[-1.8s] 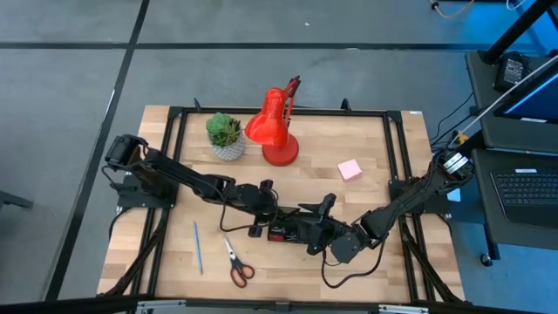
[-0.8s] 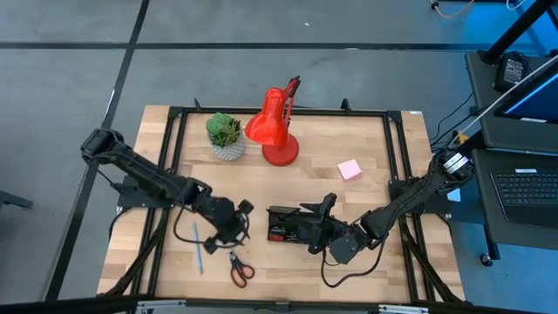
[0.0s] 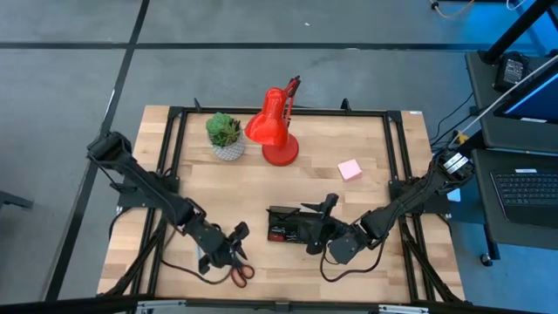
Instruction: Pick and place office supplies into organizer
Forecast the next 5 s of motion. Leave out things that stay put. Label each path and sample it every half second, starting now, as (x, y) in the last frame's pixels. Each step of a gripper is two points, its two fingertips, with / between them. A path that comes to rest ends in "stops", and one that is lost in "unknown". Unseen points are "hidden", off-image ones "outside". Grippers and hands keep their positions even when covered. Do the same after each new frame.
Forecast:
red-handled scissors: (237, 264) (237, 264) (237, 264) (237, 264) (237, 264) (237, 264) (237, 264) (237, 264) (242, 260) (256, 246) (270, 229)
robot's left gripper: (247, 259)/(240, 265) (254, 265)/(248, 272) (256, 262)/(250, 269) (255, 264)/(250, 270) (254, 264)/(249, 271) (253, 265)/(250, 269) (252, 268)/(250, 270) (252, 269)/(251, 270) (257, 267)/(256, 268) (273, 243)/(273, 244) (283, 208)/(283, 210)
robot's right gripper: (296, 219)/(301, 205) (296, 219)/(301, 205) (295, 227)/(299, 212) (295, 226)/(299, 212) (296, 226)/(299, 212) (296, 226)/(299, 211) (296, 226)/(299, 212) (296, 226)/(299, 212) (296, 226)/(299, 211) (298, 228)/(301, 213) (309, 237)/(312, 221)

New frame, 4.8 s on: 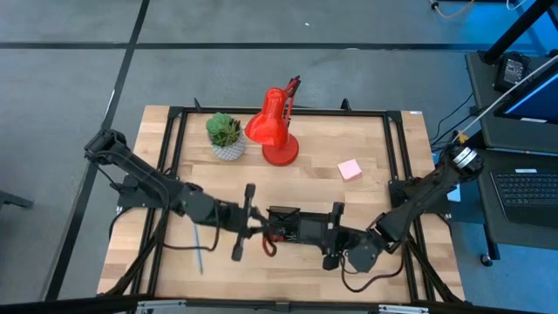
red-handled scissors: (268, 234) (273, 221) (277, 210) (280, 210) (282, 210) (284, 210) stops
robot's left gripper: (279, 224)/(279, 226) (275, 198)/(274, 200) (285, 199)/(285, 200) (291, 196)/(291, 197) (291, 196)/(291, 197) (290, 193)/(290, 193) (290, 191)/(291, 192) (290, 192)/(290, 193) (290, 192)/(290, 193) (290, 193)/(291, 194) (292, 196)/(292, 197)
robot's right gripper: (305, 236)/(307, 219) (313, 233)/(316, 218) (312, 232)/(315, 216) stops

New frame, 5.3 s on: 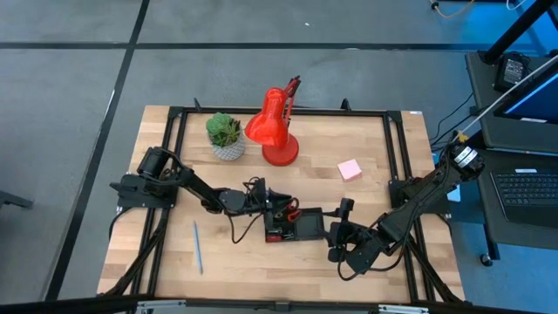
light blue pen: (198, 248) (198, 248) (198, 248) (198, 248) (198, 248) (198, 248) (198, 248) (198, 248) hidden hidden (215, 260)
robot's left gripper: (292, 197)/(292, 200) (292, 195)/(293, 201) (290, 210)/(289, 221) (262, 222)/(260, 232) (223, 248)/(226, 256) (201, 259)/(207, 264) (196, 261)/(203, 266) (196, 262)/(203, 266) (193, 263)/(197, 266) (195, 264)/(195, 264) (202, 261)/(202, 262)
robot's right gripper: (316, 229)/(319, 214) (316, 229)/(319, 214) (316, 229)/(319, 214) (315, 226)/(318, 211) (312, 216)/(317, 202) (313, 208)/(318, 195) stops

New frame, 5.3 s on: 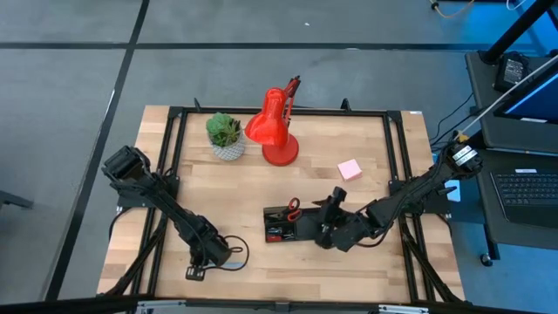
light blue pen: (217, 261) (225, 265) (242, 256) (253, 254) (256, 255) stops
robot's left gripper: (204, 259)/(204, 260) (211, 256)/(211, 257) (232, 250)/(232, 251) (238, 252)/(238, 252) (242, 253)/(241, 253) (242, 253)/(242, 253) (242, 254)/(242, 254) (243, 254)/(243, 254) (243, 254)/(243, 254) (243, 252)/(242, 256) (238, 255)/(237, 261)
robot's right gripper: (307, 217)/(312, 203) (293, 242)/(295, 226) (279, 259)/(280, 244) (277, 273)/(278, 257) (277, 269)/(279, 254) (277, 268)/(279, 254) (279, 266)/(281, 252) (282, 261)/(283, 253) (283, 261)/(284, 254) (283, 260)/(283, 259) (283, 261)/(283, 260)

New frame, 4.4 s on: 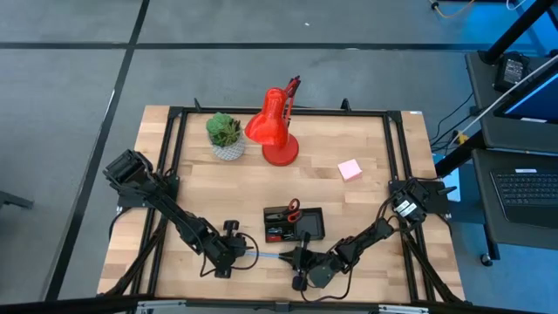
light blue pen: (261, 254) (260, 255) (260, 257) (260, 257) (261, 257) (261, 257) (261, 257) (254, 258) (251, 256) (256, 237) (258, 213)
robot's left gripper: (243, 252)/(242, 256) (240, 257)/(239, 263) (236, 253)/(235, 259) (236, 253)/(235, 258) (235, 254)/(234, 259) (235, 253)/(234, 258) (234, 255)/(234, 256) (231, 258)/(231, 258) (230, 252)/(229, 252) (237, 229)/(237, 229) (234, 203)/(233, 204)
robot's right gripper: (283, 259)/(283, 258) (283, 261)/(283, 260) (282, 261)/(282, 260) (281, 261)/(281, 260) (280, 261)/(280, 260) (279, 260)/(279, 259) (278, 260)/(278, 259) (278, 264)/(278, 258) (281, 275)/(281, 261) (296, 267)/(297, 253) (305, 257)/(307, 244)

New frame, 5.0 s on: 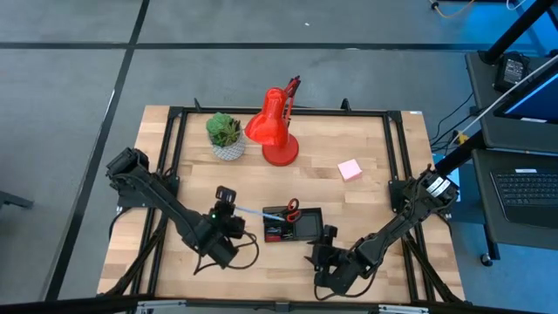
light blue pen: (258, 213) (261, 208) (265, 204) (269, 203) (270, 202) (271, 201) (273, 203) (276, 207) (278, 210) (280, 212) (281, 216)
robot's left gripper: (234, 205)/(234, 206) (232, 193)/(232, 194) (238, 191)/(238, 191) (244, 188)/(244, 188) (246, 185)/(246, 185) (249, 181)/(249, 181) (253, 181)/(253, 181) (258, 184)/(257, 184) (264, 192)/(263, 192) (269, 197)/(268, 197) (271, 206)/(270, 206)

